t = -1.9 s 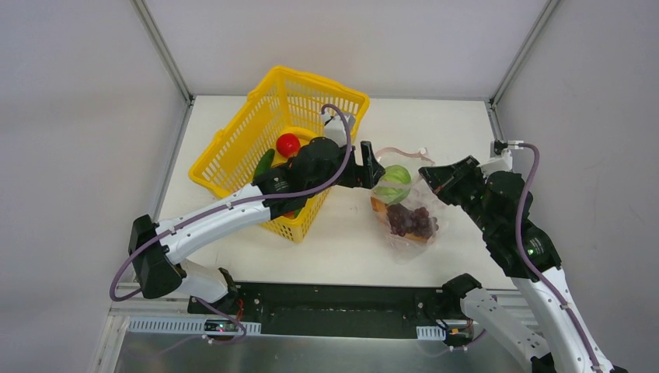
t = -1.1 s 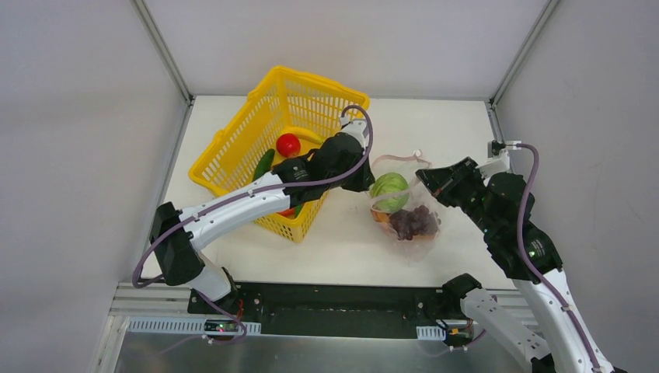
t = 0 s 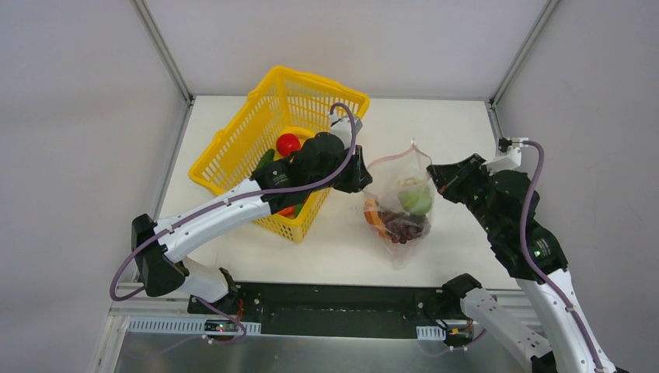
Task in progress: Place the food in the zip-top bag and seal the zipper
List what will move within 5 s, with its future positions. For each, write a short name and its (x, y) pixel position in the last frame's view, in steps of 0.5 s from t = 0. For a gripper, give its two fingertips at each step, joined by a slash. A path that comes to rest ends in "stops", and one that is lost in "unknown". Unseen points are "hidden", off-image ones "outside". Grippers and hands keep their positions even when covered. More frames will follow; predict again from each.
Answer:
green cabbage: (415, 197) (406, 197) (402, 200) (401, 199) (398, 200) stops
red apple: (288, 145) (288, 145) (288, 145) (289, 146) (290, 147) (292, 148) (291, 145) (289, 130) (325, 141) (363, 173) (377, 186)
robot's left gripper: (367, 176)/(371, 177) (340, 165)/(368, 176) (271, 144)/(304, 144) (273, 145)/(301, 142) (275, 138)/(300, 130) (280, 145)/(298, 137) (280, 151)/(298, 142) (271, 124)/(291, 115) (317, 136)/(339, 136) (355, 164)/(375, 173) (371, 174)/(389, 186)
robot's right gripper: (431, 166)/(431, 166) (418, 165)/(418, 165) (413, 167)/(413, 167) (409, 166)/(409, 166) (405, 165)/(405, 165) (403, 165)/(403, 165) (404, 167)/(404, 167) (403, 169)/(403, 169) stops

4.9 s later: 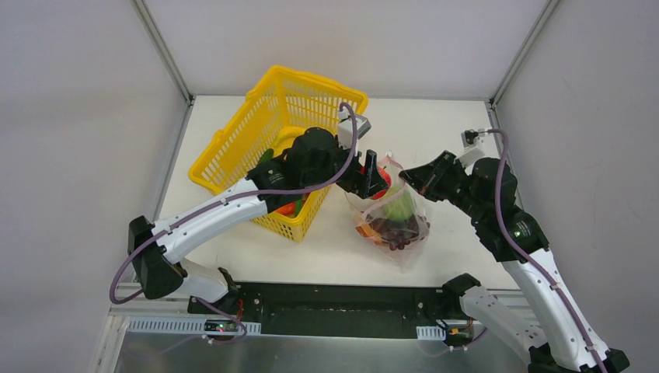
red apple: (377, 183) (376, 207) (387, 219) stops
yellow starfruit: hidden hidden hidden hidden (267, 194) (267, 194) (267, 194) (267, 195) (264, 187) (262, 172) (288, 169)
robot's left gripper: (369, 172)/(387, 183) (374, 176)/(395, 191) (367, 172)/(390, 190) (313, 157)/(344, 173) (271, 158)/(304, 161) (254, 177)/(285, 175) (256, 192)/(282, 192) (260, 199)/(276, 201) (262, 192)/(272, 193) (264, 184)/(274, 184) (269, 168)/(279, 169)

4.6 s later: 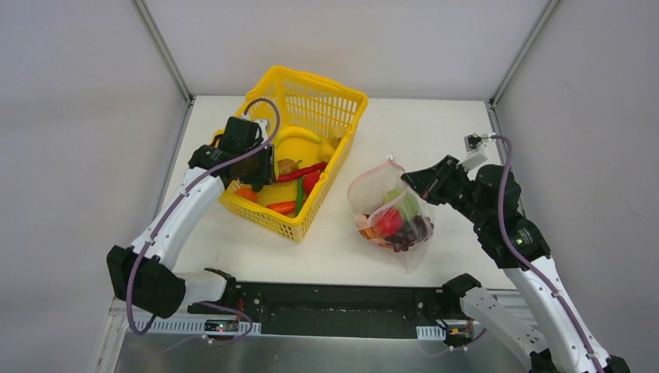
clear zip-top bag: (391, 211) (392, 212) (392, 212) (393, 213) (394, 215) (395, 214) (397, 212) (396, 209) (400, 201) (397, 200) (390, 206)
orange papaya slice: (374, 230) (374, 230) (374, 231) (375, 231) (376, 234) (376, 232) (377, 228) (376, 225) (376, 216) (371, 214) (369, 223)
red apple: (386, 223) (386, 223) (387, 223) (387, 224) (389, 225) (391, 223) (394, 222) (392, 220) (395, 210) (390, 207) (385, 215)
yellow starfruit: (262, 168) (298, 169) (335, 171) (367, 174) (384, 186) (392, 194) (393, 197) (395, 195) (407, 188) (403, 186) (389, 191)
robot's left gripper: (264, 179)/(274, 179) (272, 167)/(281, 168) (319, 173)/(327, 176) (365, 190)/(372, 196) (377, 195)/(387, 206) (384, 194)/(396, 207) (350, 170)/(368, 183) (363, 190)/(363, 191) (386, 170)/(386, 170) (382, 177)/(382, 177) (362, 171)/(375, 177)
robot's right gripper: (404, 175)/(404, 175) (403, 175)/(403, 175) (402, 175)/(403, 175) (402, 176)/(402, 176) (403, 176)/(403, 177) (414, 175)/(414, 175) (416, 174)/(416, 174) (418, 174)/(419, 174) (440, 175)/(440, 175) (424, 171)/(425, 171) (416, 174)/(416, 174)

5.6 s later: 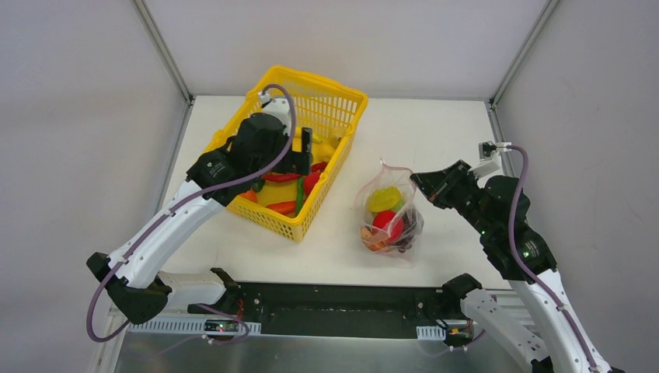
green chili pepper: (300, 192) (300, 192) (300, 192) (300, 191) (301, 190) (301, 189) (298, 191) (294, 178) (292, 162) (298, 181) (298, 188)
red chili pepper: (292, 175) (292, 175) (292, 175) (292, 175) (292, 175) (292, 175) (290, 175) (276, 174) (263, 175) (266, 181) (268, 183)
robot's left gripper: (278, 151)/(312, 157) (255, 175)/(286, 177) (274, 194)/(298, 204) (276, 203)/(296, 212) (279, 185)/(301, 190) (299, 198)/(309, 199) (301, 199)/(302, 199) (292, 179)/(294, 179) (293, 170)/(295, 171) (294, 174)/(297, 175) (262, 157)/(289, 167)

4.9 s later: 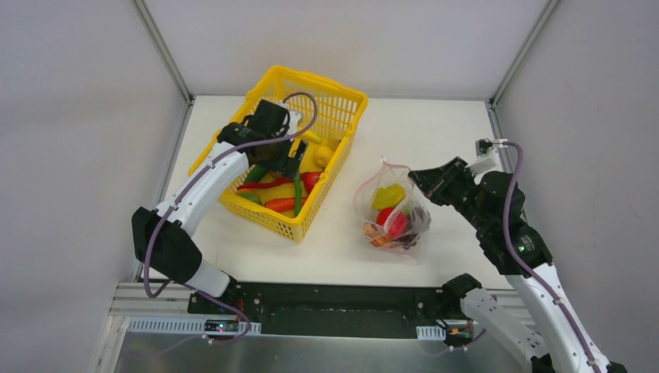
clear zip-top bag: (392, 209) (392, 209) (392, 209) (394, 209) (396, 209) (396, 209) (396, 209) (396, 209) (396, 209) (381, 221) (375, 227)
green cabbage: (399, 207) (399, 207) (400, 207) (402, 208) (404, 209) (404, 209) (404, 209) (404, 209) (404, 209) (386, 209) (379, 209)
purple grapes: (412, 228) (413, 227) (414, 227) (414, 227) (415, 228) (415, 228) (415, 228) (415, 228) (415, 228) (402, 227) (396, 227)
orange papaya slice: (379, 235) (378, 234) (378, 233) (381, 235) (384, 236) (384, 236) (384, 236) (384, 236) (384, 236) (391, 238) (393, 239)
red apple: (391, 222) (391, 221) (392, 221) (394, 222) (396, 224) (396, 224) (396, 224) (396, 224) (396, 224) (366, 234) (353, 238)
yellow starfruit: (389, 197) (389, 196) (389, 196) (391, 197) (393, 198) (393, 198) (393, 198) (393, 198) (393, 198) (359, 211) (344, 216)
robot's left gripper: (267, 163)/(294, 174) (247, 164)/(271, 171) (255, 177)/(270, 181) (276, 184)/(277, 185) (264, 151)/(283, 156) (257, 170)/(271, 174) (267, 177)/(273, 179) (261, 173)/(277, 177) (246, 188)/(268, 191) (238, 199)/(261, 204) (241, 190)/(266, 193)
robot's right gripper: (411, 172)/(411, 172) (408, 171)/(409, 171) (409, 172)/(409, 172) (412, 173)/(412, 173) (412, 174)/(412, 174) (411, 173)/(411, 173) (412, 174)/(412, 174) (412, 173)/(413, 174) (412, 173)/(412, 174) (412, 173)/(413, 173) (374, 194)/(385, 195)

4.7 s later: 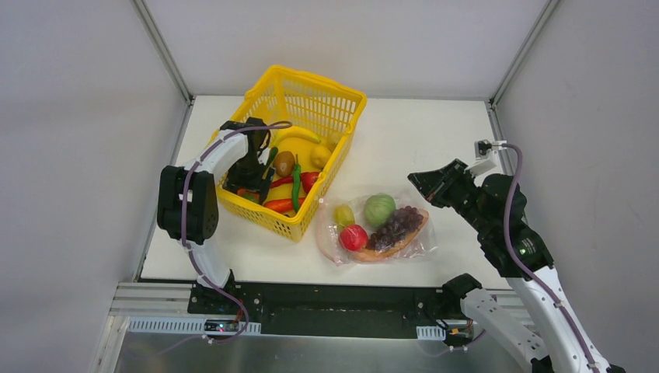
clear zip-top bag: (375, 227) (375, 227) (375, 227) (375, 227) (375, 227) (377, 213) (395, 203) (399, 199) stops
green cabbage: (379, 209) (379, 209) (379, 209) (379, 209) (379, 209) hidden (401, 193) (403, 190) stops
purple grapes: (396, 227) (396, 227) (396, 227) (396, 227) (396, 227) hidden (415, 222) stops
orange papaya slice: (393, 239) (393, 239) (393, 239) (393, 239) (393, 239) (382, 236) (398, 230) (401, 226) stops
red apple: (353, 238) (353, 238) hidden (353, 238) (353, 238) (367, 219) (397, 213) (402, 209) stops
yellow starfruit: (344, 216) (344, 216) (344, 216) (345, 216) (346, 216) (360, 203) (381, 197) (386, 193) stops
robot's left gripper: (238, 200)/(261, 205) (240, 178)/(266, 180) (231, 172)/(260, 170) (224, 173)/(255, 169) (222, 172)/(253, 169) (228, 173)/(260, 169) (254, 145)/(282, 144) (277, 122)/(301, 127) (289, 118)/(308, 130) (290, 117)/(309, 129) (302, 135)/(321, 145)
robot's right gripper: (409, 174)/(410, 175) (357, 216)/(372, 214) (330, 234)/(354, 224) (320, 229)/(342, 217) (334, 220)/(335, 220) (381, 183)/(381, 183) (412, 170)/(412, 170) stops

